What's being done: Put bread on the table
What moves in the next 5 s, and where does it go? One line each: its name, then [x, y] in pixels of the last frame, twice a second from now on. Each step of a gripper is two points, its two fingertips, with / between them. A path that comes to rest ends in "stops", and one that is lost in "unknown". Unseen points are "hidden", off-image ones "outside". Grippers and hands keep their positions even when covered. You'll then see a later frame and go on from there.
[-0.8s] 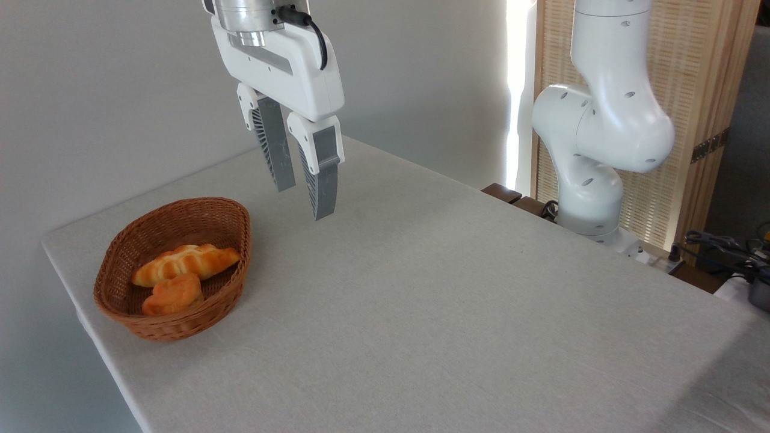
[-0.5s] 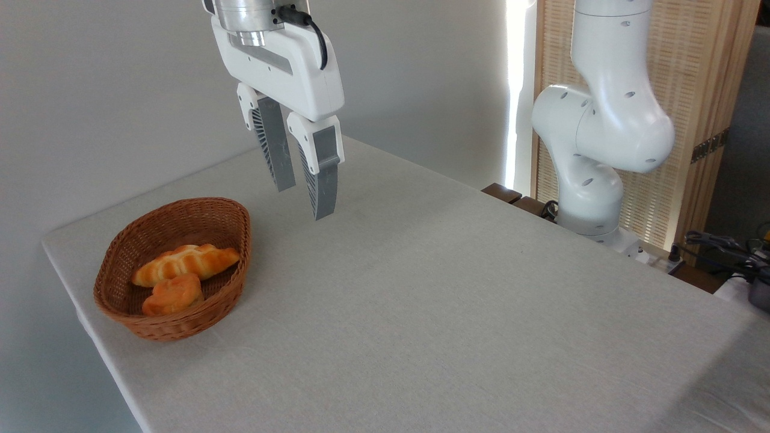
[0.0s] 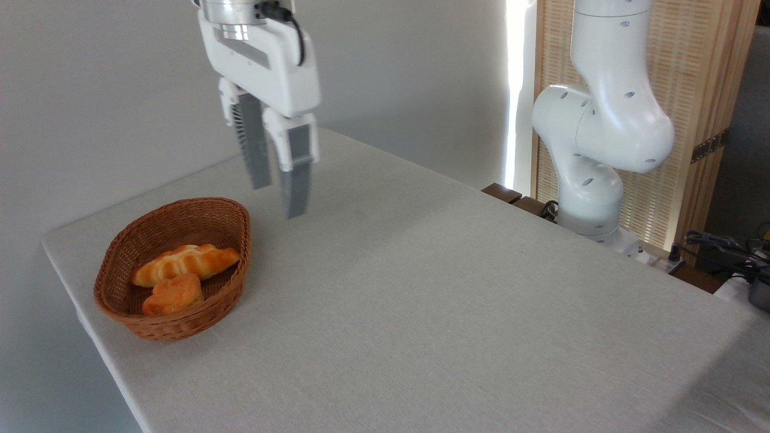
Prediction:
round orange bread bun: [172, 296] [172, 296] [170, 296] [169, 296] [158, 282] [180, 233] [274, 248] [318, 293] [341, 304] [360, 313] [360, 313]
robot gripper: [296, 215]/[261, 186] [180, 237]/[183, 206] [167, 287]/[169, 257] [158, 311]/[161, 291] [146, 286]/[149, 275] [170, 227]/[172, 219] [259, 238]/[262, 231] [306, 285]/[313, 275] [300, 266]/[308, 243] [303, 245]/[304, 211] [318, 225]/[280, 192]

